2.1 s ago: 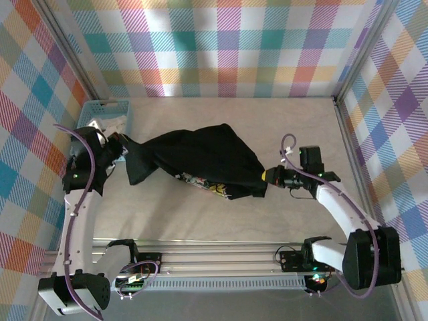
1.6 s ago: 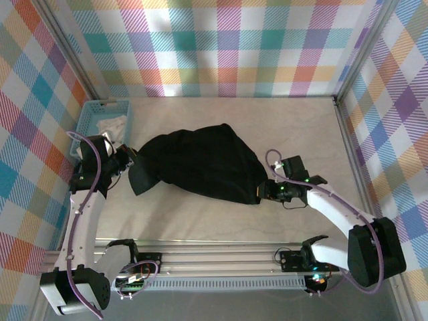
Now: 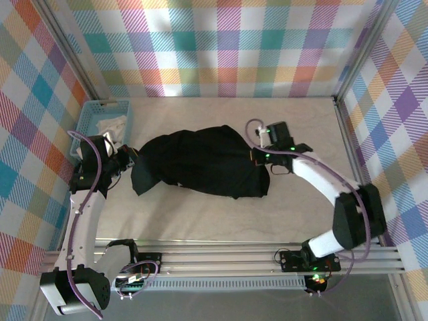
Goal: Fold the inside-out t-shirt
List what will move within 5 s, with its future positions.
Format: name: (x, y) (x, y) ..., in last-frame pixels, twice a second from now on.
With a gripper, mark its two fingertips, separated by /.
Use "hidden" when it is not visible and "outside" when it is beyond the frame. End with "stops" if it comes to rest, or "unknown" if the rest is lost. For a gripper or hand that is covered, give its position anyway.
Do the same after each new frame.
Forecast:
black floral t-shirt: (202, 162) (203, 152) (199, 133) (194, 116) (188, 98) (193, 94) (204, 98) (200, 95) (196, 120) (201, 159) (194, 154)
robot's left gripper: (132, 153)/(133, 153) (120, 116)/(120, 116) (90, 85)/(90, 85) (124, 86)/(124, 86) (91, 24)/(91, 24) (65, 52)/(65, 52) (115, 47)/(115, 47) outside (164, 146)/(164, 146) (165, 163)/(166, 163) (63, 106)/(63, 106)
robot's right gripper: (254, 154)/(254, 154) (266, 119)/(266, 119) (308, 89)/(308, 89) (291, 87)/(291, 87) (316, 32)/(316, 32) (326, 73)/(326, 73) (302, 54)/(302, 54) outside (287, 137)/(287, 137) (288, 152)/(288, 152) (337, 109)/(337, 109)

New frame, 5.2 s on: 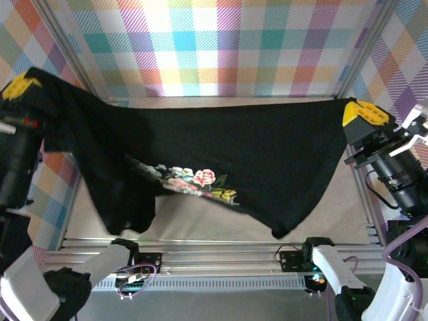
black floral t-shirt: (191, 152) (218, 150) (215, 167) (215, 167) (215, 167) (214, 167) (211, 166) stops
robot's left gripper: (42, 68)/(42, 68) (136, 36)/(136, 36) (161, 71)/(177, 71) (219, 129)/(230, 141) (255, 206)/(259, 220) (260, 204)/(260, 204) (239, 199)/(239, 199) (239, 197)/(239, 198) (238, 197)/(238, 197) (238, 195)/(238, 195) (238, 192)/(238, 192)
robot's right gripper: (351, 100)/(351, 100) (312, 56)/(312, 56) (271, 81)/(281, 83) (275, 159)/(287, 160) (275, 195)/(283, 199) (277, 185)/(277, 185) (260, 165)/(262, 166) (256, 185)/(267, 186) (262, 179)/(265, 179) (256, 183)/(268, 182) (250, 192)/(263, 190)

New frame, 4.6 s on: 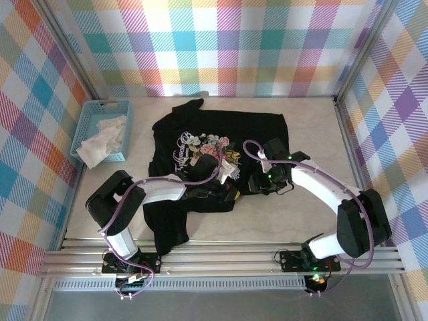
robot's right gripper: (254, 187)/(267, 185) (251, 189)/(263, 188) (258, 179)/(264, 178) (262, 170)/(266, 170) (256, 173)/(264, 172) (253, 176)/(260, 175) (252, 177)/(261, 178) (251, 179)/(258, 180) (256, 179)/(256, 179) (259, 173)/(259, 173) (256, 178)/(256, 178)

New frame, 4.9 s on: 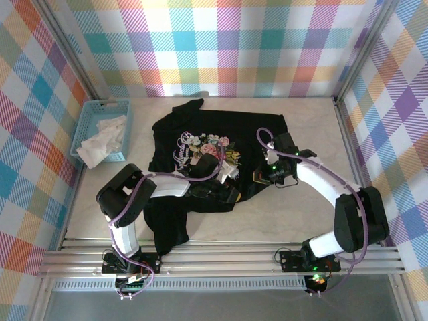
black floral t-shirt: (209, 165) (209, 165) (209, 165) (209, 165) (209, 165) (209, 165) (209, 165) (209, 162) (212, 159) (215, 156) (217, 153)
robot's left gripper: (236, 194)/(240, 197) (252, 186)/(256, 191) (254, 189)/(254, 189) (254, 189)/(254, 189) (254, 190)/(254, 190) (255, 191)/(255, 191) (253, 189)/(256, 193) (198, 176)/(208, 177) (166, 199)/(180, 196) (189, 170)/(201, 168) (169, 212)/(184, 209)
robot's right gripper: (256, 179)/(256, 179) (257, 176)/(257, 176) (258, 178)/(259, 178) (256, 177)/(262, 180) (255, 176)/(264, 181) (257, 179)/(260, 181) (268, 177)/(268, 177) (278, 153)/(278, 153) (296, 142)/(296, 142) (312, 130)/(312, 130) (304, 140)/(304, 140)

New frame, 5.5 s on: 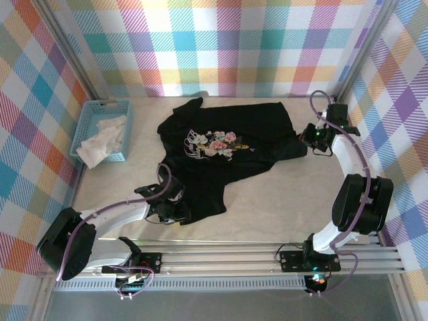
black floral t-shirt: (220, 150) (207, 135) (194, 120) (230, 146) (204, 105) (189, 136) (229, 165) (212, 174) stops
robot's left gripper: (181, 219)/(187, 218) (165, 139)/(166, 139) (35, 63)/(35, 63) (130, 44)/(130, 44) (71, 38)/(71, 38) outside (134, 28)/(134, 28) (166, 87)/(182, 87) (143, 83)/(162, 80) (163, 157)/(178, 150) (164, 135)/(178, 128)
robot's right gripper: (303, 138)/(303, 138) (310, 122)/(310, 122) (380, 79)/(380, 79) (337, 68)/(337, 68) (356, 58)/(356, 58) (394, 80)/(394, 80) (336, 60)/(336, 60) (278, 93)/(287, 96) (257, 133)/(269, 133) (255, 154)/(267, 157) (257, 127)/(266, 133)

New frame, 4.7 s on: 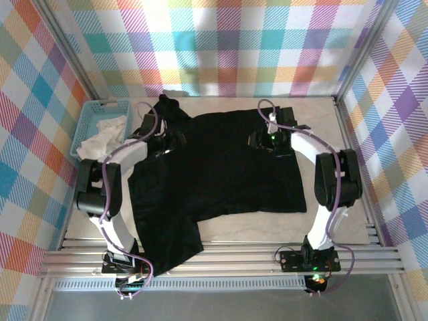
black floral t-shirt: (209, 174) (209, 174) (214, 170) (218, 166) (219, 164) stops
robot's left gripper: (167, 148)/(181, 142) (157, 133)/(171, 125) (158, 133)/(171, 124) (168, 122)/(181, 114) (160, 116)/(176, 107) (176, 149)/(193, 144) (181, 159)/(198, 154) (181, 159)/(198, 154) (164, 183)/(182, 177) (152, 227)/(166, 223) (154, 249)/(168, 245)
robot's right gripper: (252, 143)/(263, 146) (261, 123)/(269, 129) (270, 123)/(276, 130) (277, 116)/(284, 123) (282, 127)/(292, 134) (300, 179)/(311, 187) (306, 191)/(317, 199) (309, 197)/(314, 201) (309, 188)/(309, 188) (305, 176)/(305, 176) (302, 174)/(302, 174)

